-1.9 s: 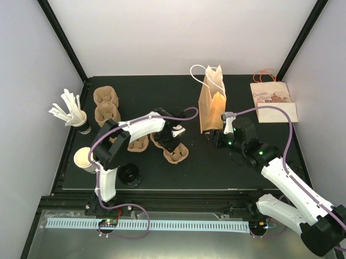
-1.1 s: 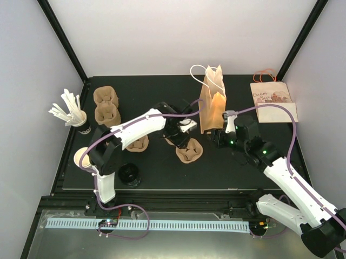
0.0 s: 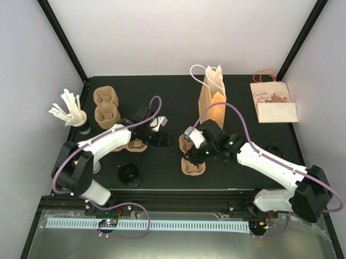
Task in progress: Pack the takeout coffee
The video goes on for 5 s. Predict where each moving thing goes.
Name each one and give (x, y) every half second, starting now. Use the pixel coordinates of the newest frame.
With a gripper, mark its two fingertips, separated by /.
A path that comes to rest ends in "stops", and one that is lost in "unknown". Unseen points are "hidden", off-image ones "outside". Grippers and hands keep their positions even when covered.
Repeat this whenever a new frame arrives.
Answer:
brown pulp cup carrier: (192, 154) (192, 154) (192, 154) (192, 154) (193, 142) (194, 129) (203, 117) (217, 108) (207, 100) (186, 86) (178, 95)
tan paper bag with white handles: (212, 101) (212, 101) (212, 101) (212, 101) (212, 101) (212, 101) (212, 101) (212, 101) (209, 103) (192, 110) (184, 136)
left gripper: (168, 145)/(170, 138) (170, 144)/(171, 137) (161, 138)/(161, 133) (160, 138)/(161, 133) (162, 129)/(163, 125) (165, 120)/(165, 116) (178, 103)/(178, 98) (200, 78)/(200, 75) (201, 77)/(201, 74) (190, 79)/(190, 76) (176, 104)/(176, 101)
right gripper: (186, 158)/(194, 163) (190, 159)/(198, 163) (190, 158)/(197, 161) (191, 158)/(195, 159) (193, 145)/(196, 145) (195, 133)/(197, 131) (204, 121)/(206, 118) (217, 112)/(219, 109) (208, 103)/(211, 99) (192, 87)/(194, 83) (184, 95)/(186, 92)

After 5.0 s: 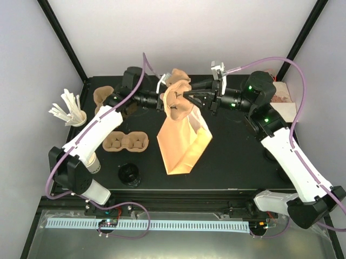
brown pulp cup carrier: (177, 96) (195, 107) (196, 121) (201, 129) (205, 134) (201, 137) (198, 140) (196, 139) (194, 135) (192, 138) (194, 143)
tan paper bag with white handles: (183, 138) (185, 144) (191, 144) (191, 142) (190, 138) (182, 137) (174, 136) (170, 138) (167, 140) (165, 143) (165, 140)
left gripper: (175, 106)/(175, 103) (181, 116)/(181, 114) (190, 126)/(191, 123) (192, 124)/(193, 121) (192, 115)/(193, 112) (190, 115)/(191, 113) (188, 116)/(189, 114) (186, 119)/(187, 117) (184, 124)/(186, 122) (185, 125)/(186, 123) (183, 122)/(184, 120)
right gripper: (183, 96)/(185, 92) (200, 108)/(202, 105) (201, 120)/(203, 117) (206, 128)/(207, 125) (208, 134)/(209, 131) (203, 136)/(205, 133) (198, 139)/(200, 136) (197, 138)/(198, 135) (196, 132)/(198, 129) (195, 139)/(196, 136) (197, 145)/(198, 142)

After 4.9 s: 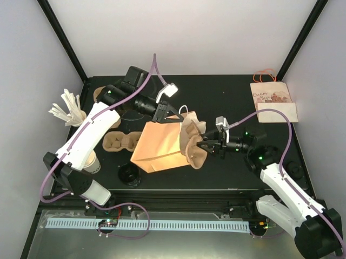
brown pulp cup carrier: (195, 144) (190, 141) (191, 150) (189, 144) (192, 150) (197, 142) (203, 135) (201, 134) (203, 135) (203, 137) (198, 147)
tan paper bag with white handles: (166, 142) (156, 127) (155, 159) (153, 132) (195, 133) (198, 131) (200, 130) (197, 127) (200, 125) (200, 128) (184, 148)
black coffee cup: (129, 175) (129, 175) hidden (128, 195) stops
left gripper: (183, 121)/(184, 119) (187, 130)/(188, 128) (189, 133)/(190, 131) (195, 116)/(195, 114) (200, 125)/(201, 123) (199, 123)/(200, 121) (199, 120)/(200, 118) (201, 119)/(203, 117) (203, 120)/(204, 117) (202, 121)/(203, 119) (207, 116)/(207, 114)
right gripper: (197, 145)/(198, 142) (198, 146)/(199, 141) (192, 146)/(194, 143) (195, 147)/(196, 144) (194, 146)/(197, 139) (201, 141)/(203, 135) (208, 135)/(210, 131) (206, 134)/(208, 131) (207, 133)/(210, 130) (208, 133)/(210, 130) (198, 139)/(201, 136)

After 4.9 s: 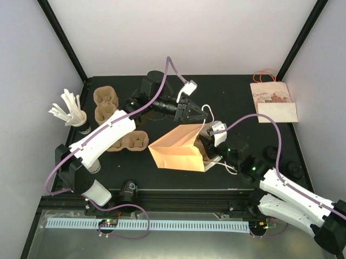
brown pulp cup carrier: (198, 147) hidden hidden hidden hidden hidden (176, 161) (178, 163) (182, 163) (185, 163) (181, 162)
tan paper bag with white handles: (183, 148) (185, 151) (185, 154) (182, 157) (174, 157) (172, 157) (171, 157) (179, 160) (187, 161) (191, 160) (183, 155)
black coffee cup: (128, 195) (128, 195) (128, 195) (128, 195) (130, 194) (130, 194) (131, 194) (132, 193) (132, 193) (134, 193) (137, 193)
left gripper: (207, 117)/(207, 114) (207, 116)/(208, 114) (204, 126)/(204, 124) (195, 136)/(197, 131) (171, 128)/(173, 124) (158, 133)/(159, 128) (155, 137)/(156, 133) (166, 135)/(167, 131) (178, 132)/(180, 128) (187, 131)/(188, 127) (177, 133)/(178, 129)
right gripper: (198, 138)/(201, 135) (194, 147)/(197, 143) (191, 156)/(193, 152) (184, 159)/(186, 154) (178, 162)/(179, 157) (176, 162)/(177, 158) (175, 161)/(176, 157) (175, 162)/(177, 158) (179, 165)/(181, 161) (182, 168)/(184, 163) (179, 166)/(182, 162)

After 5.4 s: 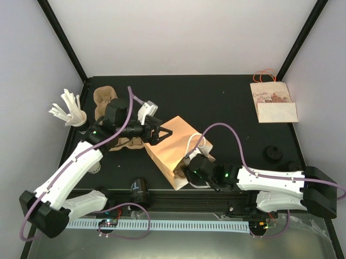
brown pulp cup carrier: (177, 161) (177, 160) (175, 159) (174, 157) (172, 156) (172, 155) (171, 154) (171, 154) (175, 154) (180, 148) (183, 145)
tan paper bag with white handles: (177, 151) (177, 150) (177, 150) (176, 150) (175, 151) (176, 151) (176, 152) (177, 152) (181, 150) (180, 145) (189, 140)
left gripper: (170, 134)/(171, 131) (179, 148)/(177, 135) (185, 148)/(184, 143) (182, 146)/(183, 143) (180, 145)/(181, 143) (181, 147)/(182, 145) (182, 149)/(182, 147) (183, 149)/(183, 147) (182, 148)/(183, 146) (183, 145)/(183, 142) (188, 140)/(188, 138)
right gripper: (177, 166)/(180, 161) (177, 165)/(180, 160) (174, 164)/(177, 160) (176, 168)/(179, 162) (177, 171)/(181, 165) (175, 174)/(178, 166) (173, 175)/(174, 166) (167, 172)/(170, 164) (166, 168)/(171, 161) (178, 163)/(184, 157) (184, 156)/(190, 152)

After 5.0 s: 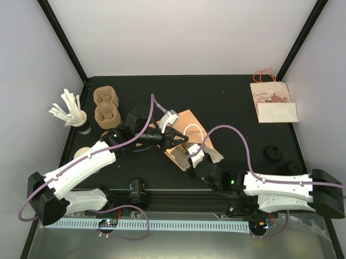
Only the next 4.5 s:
brown pulp cup carrier: (183, 145) (187, 146) (185, 147) (179, 148) (175, 151) hidden hidden hidden (186, 151) (201, 142)
tan paper bag with white handles: (189, 140) (191, 139) (187, 144) (181, 144) (176, 148) (178, 146) (174, 147) (168, 152) (173, 146) (172, 130)
left gripper: (188, 140)/(188, 138) (190, 142)/(190, 140) (191, 144)/(191, 142) (191, 145)/(192, 143) (191, 147)/(192, 145) (191, 148)/(192, 146) (193, 146)/(194, 144) (193, 146)/(193, 144) (189, 145)/(190, 143) (187, 125)/(188, 122)
right gripper: (184, 156)/(190, 152) (180, 157)/(186, 152) (182, 157)/(189, 151) (184, 160)/(190, 154) (187, 165)/(192, 158) (193, 160)/(196, 154) (186, 155)/(190, 150) (187, 155)/(189, 150) (201, 151)/(203, 147) (217, 149)/(218, 141)

